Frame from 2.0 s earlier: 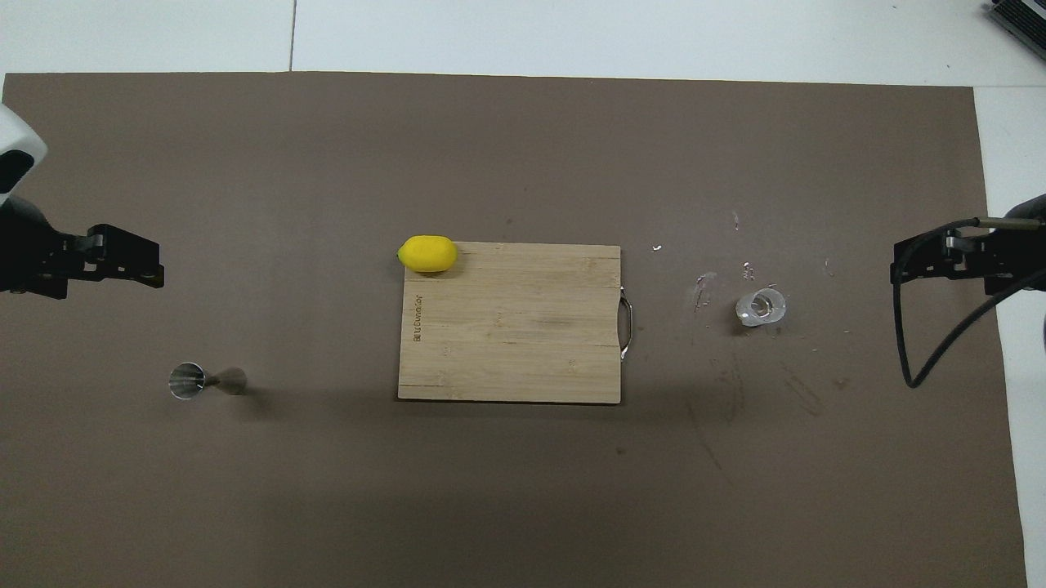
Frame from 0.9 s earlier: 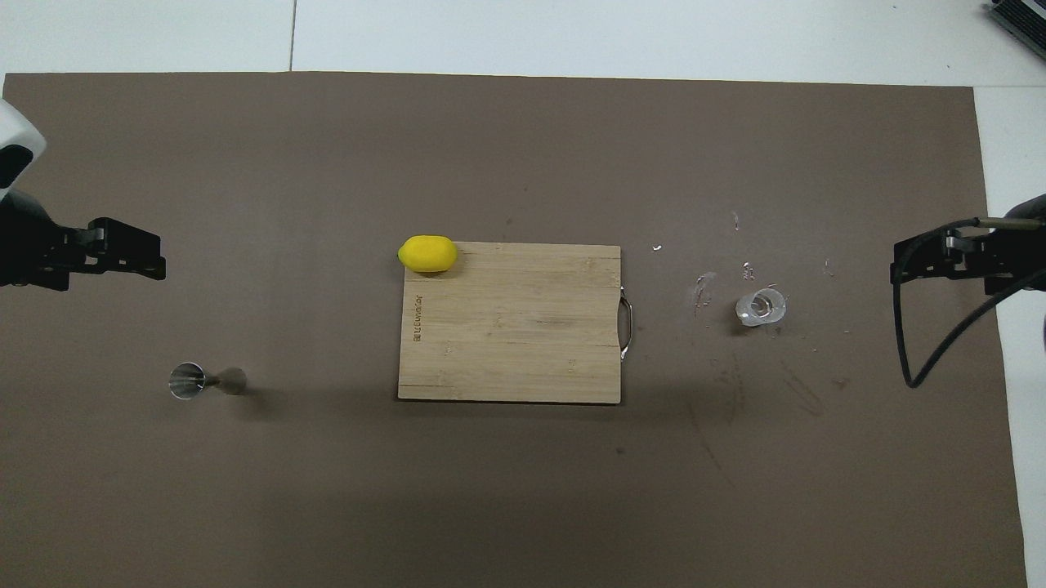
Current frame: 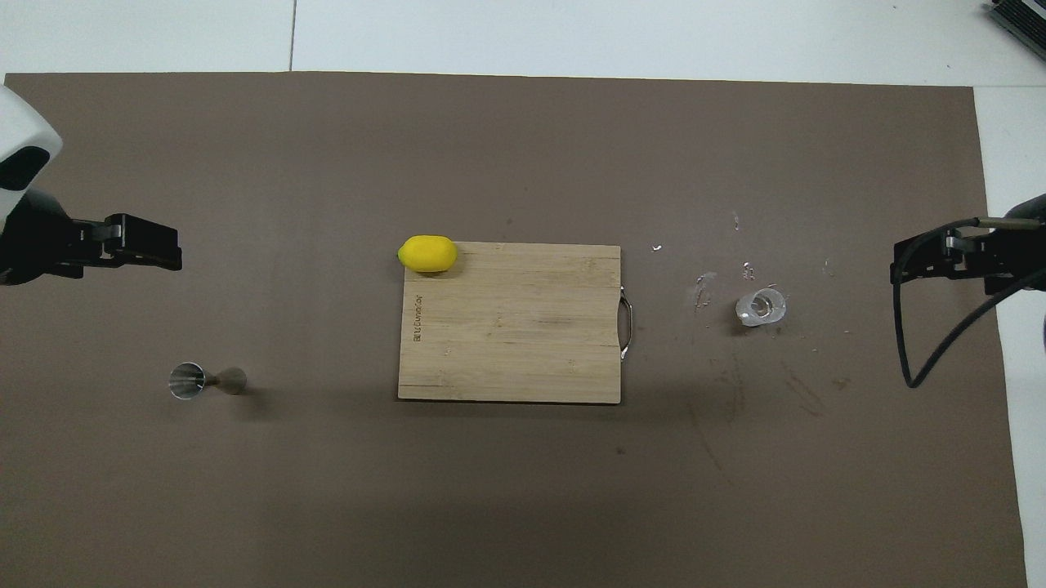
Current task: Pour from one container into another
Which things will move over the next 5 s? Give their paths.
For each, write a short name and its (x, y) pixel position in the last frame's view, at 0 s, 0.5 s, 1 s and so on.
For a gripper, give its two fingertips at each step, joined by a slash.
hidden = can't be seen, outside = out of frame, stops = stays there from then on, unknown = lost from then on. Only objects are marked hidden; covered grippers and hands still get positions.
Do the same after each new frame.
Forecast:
robot's left gripper: (170, 257)/(77, 266) (186, 266)/(97, 268) (145, 317)/(94, 290) (87, 337)/(81, 285) (85, 363)/(101, 300) (105, 401)/(124, 336) (134, 412)/(148, 349) (182, 395)/(197, 331) (183, 394)/(196, 329) (193, 383)/(201, 340) (195, 379)/(202, 344)

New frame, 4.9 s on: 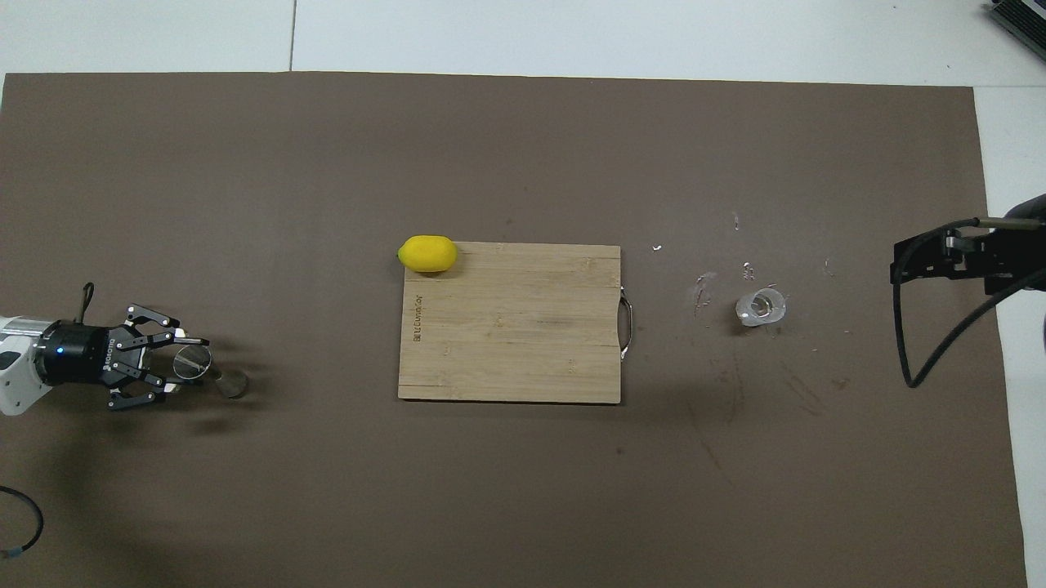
steel jigger: (211, 371) (224, 371) (290, 350) (341, 342) (425, 335) (507, 317) (552, 326) stops
robot's left gripper: (195, 379)/(202, 344) (208, 380)/(217, 344) (276, 360)/(286, 323) (331, 350)/(338, 311) (420, 341)/(426, 302) (511, 327)/(508, 289) (563, 337)/(558, 301) (564, 341)/(559, 306) (553, 370)/(544, 306) (443, 401)/(444, 336) (249, 428)/(267, 364)
robot's right gripper: (987, 283)/(898, 274) (987, 283)/(898, 274) (987, 283)/(898, 274) (987, 283)/(898, 274) (987, 283)/(898, 274) (988, 283)/(898, 274) (988, 283)/(898, 273) (988, 283)/(898, 273) (997, 284)/(908, 273) (981, 311)/(903, 265) (901, 332)/(858, 268)

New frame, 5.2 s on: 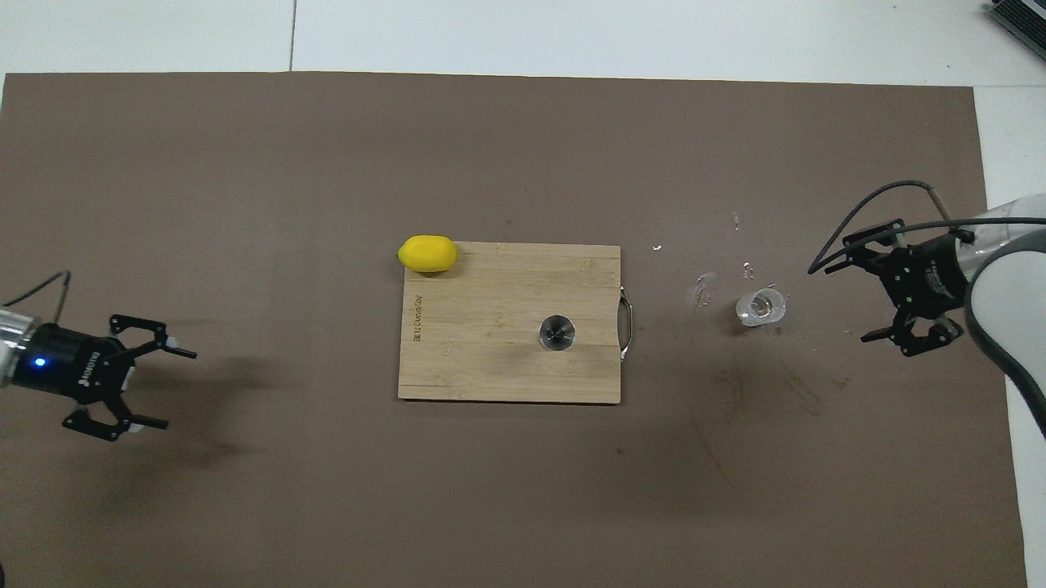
small clear glass: (760, 307) (760, 307) (760, 307) (760, 307) (760, 308) (760, 309) (738, 298) (697, 284) (643, 280) (604, 292) (597, 303)
robot's left gripper: (168, 422)/(193, 358) (14, 389)/(40, 319) outside (94, 365)/(25, 321) (155, 364)/(76, 338) (113, 340)/(27, 324) (98, 306)/(10, 309) (93, 345)/(10, 337) (98, 333)/(15, 323) (109, 323)/(26, 314) (108, 322)/(25, 313)
robot's right gripper: (864, 332)/(830, 270) (823, 322)/(804, 265) (796, 324)/(783, 269) (781, 338)/(768, 284) (768, 340)/(755, 287) (753, 328)/(746, 296) (746, 316)/(740, 284) (685, 302)/(682, 268) (636, 299)/(634, 264) (596, 311)/(594, 275) (589, 320)/(585, 284)

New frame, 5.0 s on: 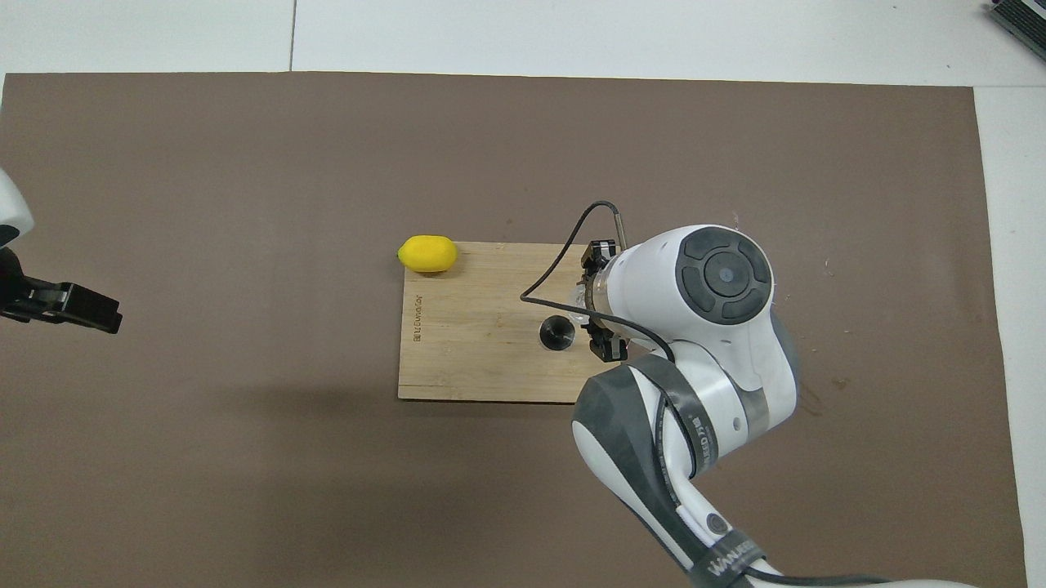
small clear glass: (597, 304) (597, 307) hidden hidden hidden (600, 314) (603, 315) hidden hidden (646, 296) (740, 303)
robot's left gripper: (108, 322)/(25, 313) (103, 322)/(19, 313) (104, 321)/(20, 312) (104, 321)/(20, 312) (97, 289)/(8, 277) (101, 276)/(7, 260) (137, 271)/(45, 248) (137, 270)/(45, 248) (124, 269)/(31, 249) stops
robot's right gripper: (589, 321)/(585, 286) (591, 327)/(585, 292) (588, 332)/(580, 297) (586, 335)/(576, 300) (587, 336)/(575, 302) (591, 335)/(577, 302) (596, 338)/(583, 304) (592, 342)/(580, 307) (597, 331)/(592, 295) (641, 315)/(639, 281) (734, 320)/(728, 289)

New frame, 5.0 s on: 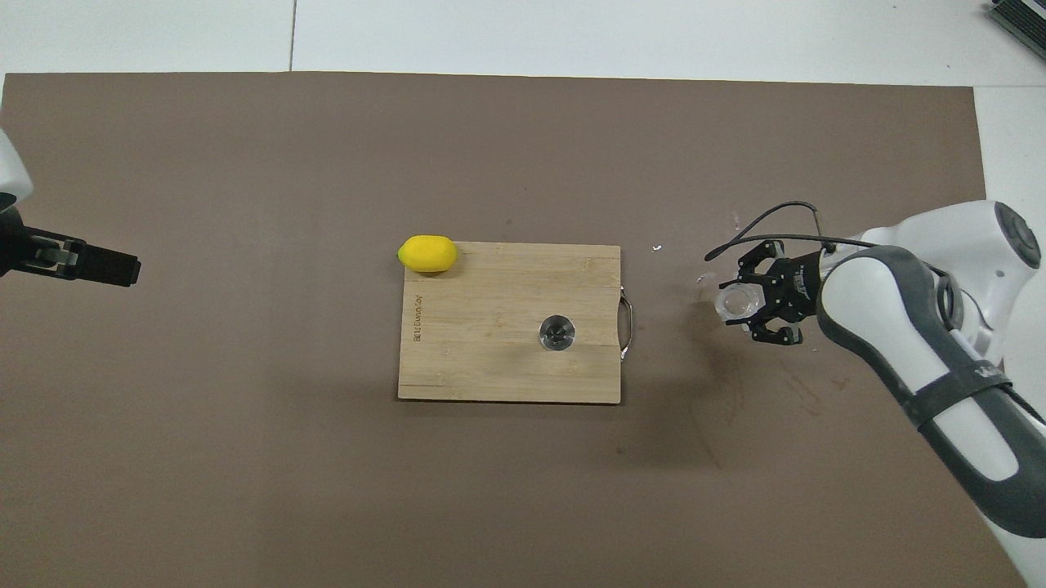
small clear glass: (739, 302) (760, 313) stops
robot's right gripper: (730, 320)/(724, 288) (749, 332)/(743, 302) (757, 343)/(750, 291) (796, 345)/(781, 288) (847, 327)/(798, 291) (866, 300)/(795, 283) (962, 251)/(874, 237) (969, 247)/(880, 242) (970, 271)/(880, 267) stops

